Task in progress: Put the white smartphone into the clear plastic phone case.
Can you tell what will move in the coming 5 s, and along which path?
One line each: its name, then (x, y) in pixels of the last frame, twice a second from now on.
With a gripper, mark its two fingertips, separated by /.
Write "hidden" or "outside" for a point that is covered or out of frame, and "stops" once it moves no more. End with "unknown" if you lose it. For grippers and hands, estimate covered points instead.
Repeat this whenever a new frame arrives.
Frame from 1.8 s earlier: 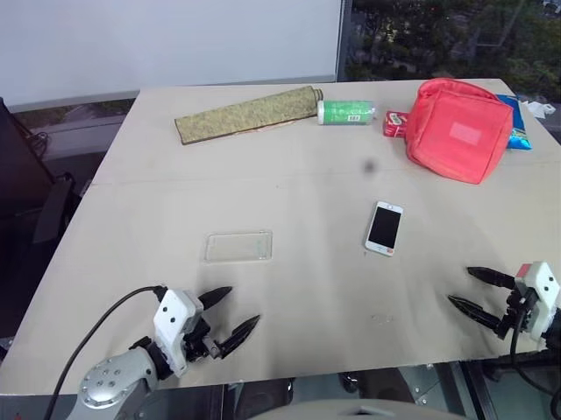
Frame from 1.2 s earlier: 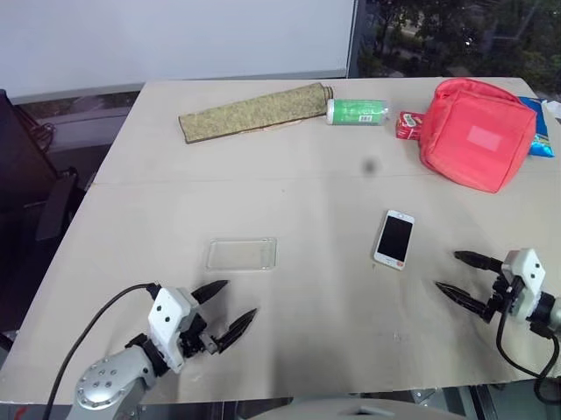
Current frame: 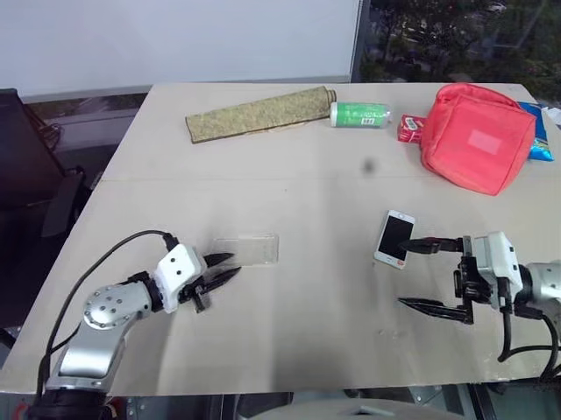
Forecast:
clear plastic phone case: (245, 250) (296, 244) (301, 244) (307, 242) (313, 240) (325, 235) (326, 233) (322, 232) (324, 233) (329, 233) (323, 232)
white smartphone: (394, 239) (400, 241) (394, 238) (397, 238) (401, 239) (403, 240) (397, 238) (393, 237) (395, 238) (406, 246) (400, 253)
left gripper: (235, 255)/(242, 267) (298, 260)/(300, 262) (326, 248)/(330, 290) (322, 249)/(325, 273) (317, 250)/(319, 256) (332, 241)/(332, 256) (327, 216)/(334, 250) (310, 202)/(326, 242) (298, 208)/(319, 247) (300, 207)/(321, 246) (306, 208)/(325, 249)
right gripper: (397, 244)/(397, 298) (400, 241)/(398, 293) (415, 221)/(400, 260) (411, 227)/(398, 268) (407, 233)/(397, 276) (413, 226)/(399, 266) (424, 202)/(407, 238) (401, 195)/(396, 228) (375, 206)/(382, 236) (409, 226)/(420, 258) (409, 240)/(407, 270)

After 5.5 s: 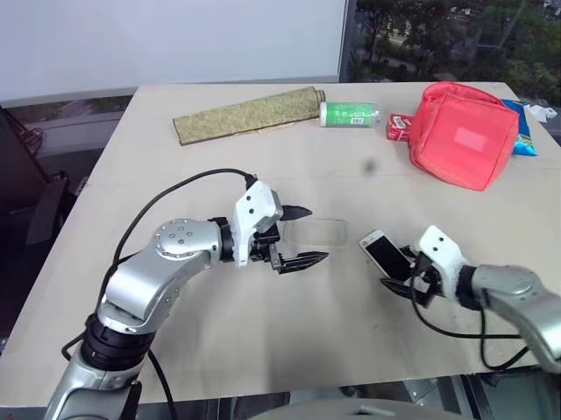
white smartphone: (388, 258) (387, 257) (387, 256) (394, 237) (367, 211) (351, 223) (343, 229) (341, 233) stops
left gripper: (313, 212)/(330, 254) (313, 213)/(329, 255) (313, 214)/(329, 256) (309, 224)/(319, 269) (289, 214)/(302, 255) (298, 217)/(302, 231) (308, 226)/(309, 229) (315, 230)/(315, 233) (319, 234)/(320, 237) (300, 221)/(301, 224) (260, 228)/(261, 230)
right gripper: (398, 250)/(380, 280) (398, 252)/(378, 274) (400, 255)/(380, 273) (406, 234)/(387, 253) (378, 202)/(366, 230) (356, 209)/(356, 239) (346, 213)/(349, 244) (344, 217)/(347, 248) (344, 211)/(347, 246) (380, 206)/(382, 230) (376, 232)/(377, 234)

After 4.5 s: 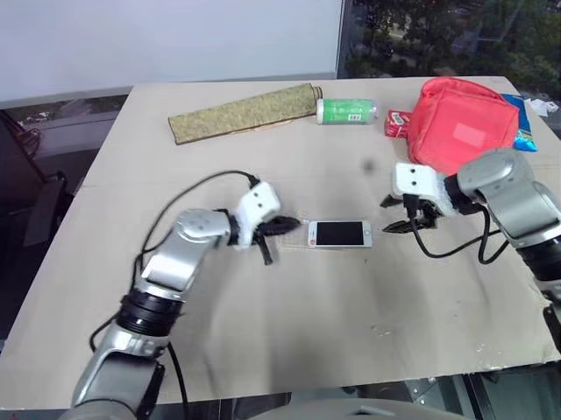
clear plastic phone case: (312, 234) (317, 234) (319, 234) (321, 234) (321, 234) (319, 234) (314, 234) (311, 235) (308, 238) (310, 244) (311, 249)
white smartphone: (340, 234) (344, 234) (335, 233) (326, 233) (322, 233) (320, 232) (314, 232) (311, 233) (308, 237) (310, 242) (311, 248)
left gripper: (300, 221)/(301, 224) (260, 228)/(261, 230) (272, 229)/(273, 231) (284, 230)/(285, 232) (276, 223)/(276, 225) (302, 222)/(303, 225) (322, 230)/(322, 232) (317, 232)/(318, 235) (314, 235)/(314, 237) (315, 238)/(316, 241) (317, 241)/(318, 244)
right gripper: (380, 206)/(382, 230) (376, 232)/(377, 234) (367, 233)/(368, 235) (358, 233)/(359, 236) (365, 223)/(366, 226) (357, 218)/(357, 221) (346, 223)/(346, 225) (341, 229)/(341, 231) (337, 234)/(337, 236) (337, 240)/(337, 243) (337, 247)/(337, 249)

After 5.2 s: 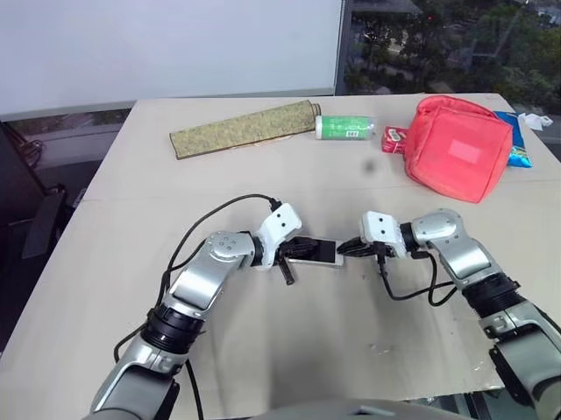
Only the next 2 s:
right gripper: (337, 249)/(337, 252) (330, 257)/(331, 260) (323, 264)/(323, 267) (324, 249)/(325, 251) (328, 251)/(328, 254)

